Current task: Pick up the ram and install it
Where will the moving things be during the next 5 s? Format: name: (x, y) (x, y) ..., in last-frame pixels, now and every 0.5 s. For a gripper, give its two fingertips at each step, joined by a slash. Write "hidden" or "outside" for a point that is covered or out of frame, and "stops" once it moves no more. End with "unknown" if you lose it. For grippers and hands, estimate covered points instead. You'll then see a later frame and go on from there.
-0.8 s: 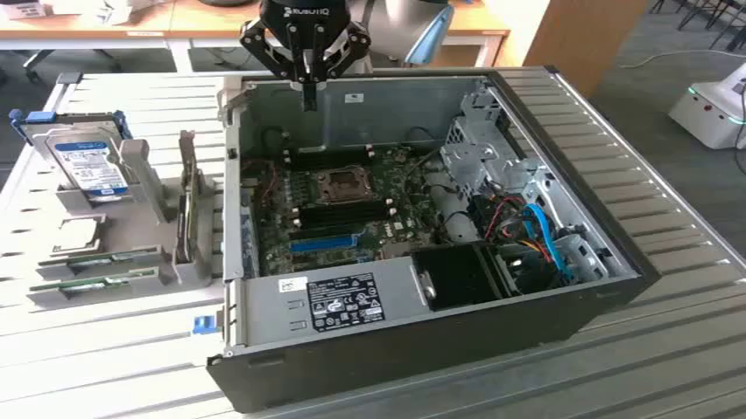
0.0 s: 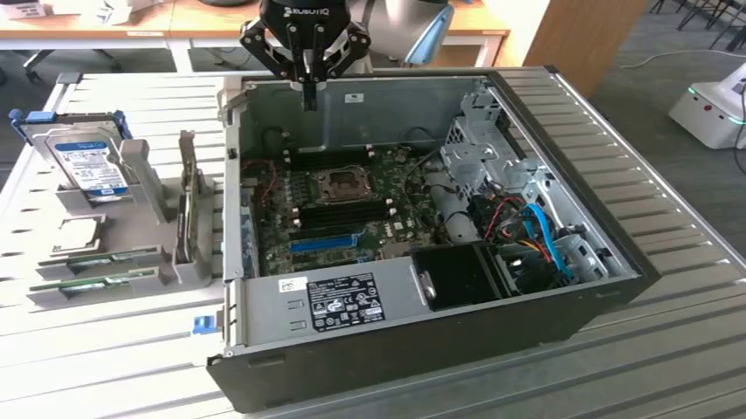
gripper: (307, 111)/(314, 111) (304, 111)/(311, 111) (300, 111)/(307, 111) (293, 111)/(300, 111) (285, 111)/(292, 111) (276, 111)/(283, 111) (268, 112)/(275, 112) (259, 113)/(266, 113) (251, 113)/(258, 113) (243, 114)/(250, 114) (237, 114)/(244, 114)

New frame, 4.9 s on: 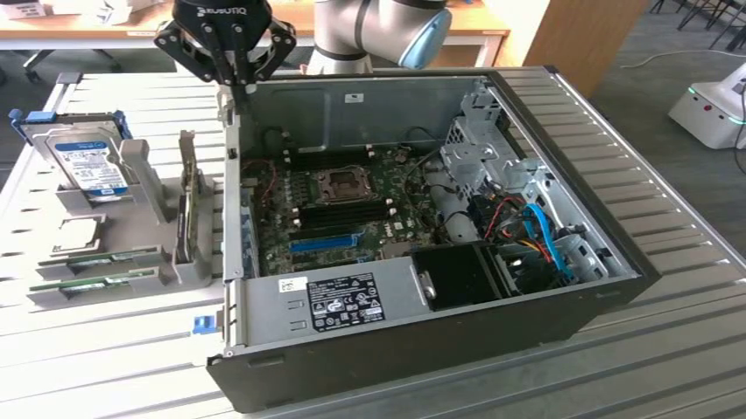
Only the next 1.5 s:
gripper: (239, 114)/(246, 114) (231, 114)/(238, 114) (222, 115)/(229, 115) (214, 115)/(221, 115)

